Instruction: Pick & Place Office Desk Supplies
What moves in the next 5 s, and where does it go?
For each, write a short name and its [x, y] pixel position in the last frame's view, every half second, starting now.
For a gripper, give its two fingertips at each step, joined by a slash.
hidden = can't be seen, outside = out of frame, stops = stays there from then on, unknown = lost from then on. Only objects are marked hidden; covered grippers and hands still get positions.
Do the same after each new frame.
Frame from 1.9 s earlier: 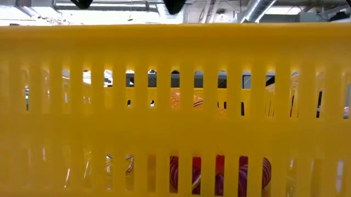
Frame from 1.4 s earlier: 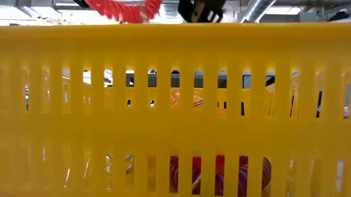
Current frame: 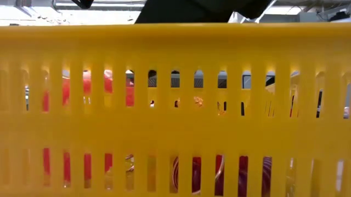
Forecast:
bright red ruffled bundle: [88, 125] [87, 147] stops
left gripper: outside outside outside [46, 23]/[59, 27] [4, 45]/[21, 42] outside outside outside outside outside [11, 8]/[26, 15]
right gripper: [118, 85]/[134, 90] [121, 90]/[159, 96] outside outside outside outside outside outside outside outside outside

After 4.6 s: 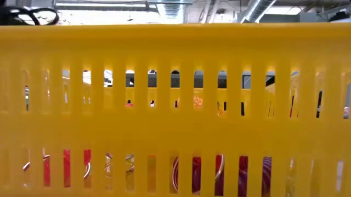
dark red binder clip: hidden [16, 9] [68, 6] [96, 2] hidden hidden hidden hidden hidden hidden hidden
left gripper: outside [11, 8]/[26, 15] [65, 1]/[78, 9] outside outside outside outside outside outside outside outside

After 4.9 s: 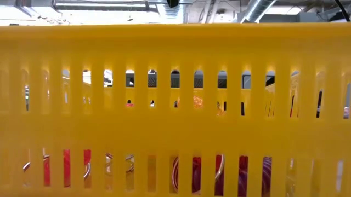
dark red binder clip: hidden hidden hidden hidden hidden hidden [262, 21] hidden hidden [269, 84] hidden
right gripper: outside outside outside outside outside outside [261, 25]/[271, 26] [269, 55]/[280, 56] [266, 84]/[277, 85] [266, 85]/[277, 86] [266, 89]/[277, 91]

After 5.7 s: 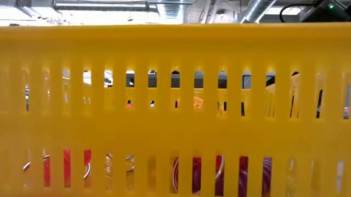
right gripper: [266, 96]/[277, 97] [266, 96]/[280, 97] [263, 96]/[285, 97] [260, 96]/[284, 97] [258, 96]/[282, 97] [258, 95]/[282, 96] [258, 93]/[282, 95] [258, 95]/[282, 96] [256, 93]/[281, 95] [252, 79]/[276, 81] [253, 62]/[278, 63]

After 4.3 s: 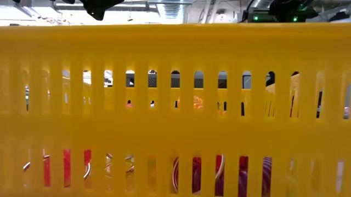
right gripper: [255, 90]/[280, 92] [247, 63]/[271, 65] [263, 60]/[288, 62] [264, 72]/[289, 73] [265, 83]/[290, 85] [261, 90]/[285, 91] [247, 88]/[271, 90] [231, 77]/[256, 78] [222, 87]/[247, 89] [220, 95]/[243, 96] [220, 96]/[242, 97]

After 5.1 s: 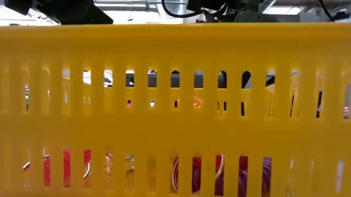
right gripper: [220, 96]/[242, 97] [220, 96]/[242, 97] [220, 93]/[239, 95] [223, 93]/[241, 95] [231, 93]/[249, 95] [239, 95]/[257, 96] [247, 96]/[265, 97] stops

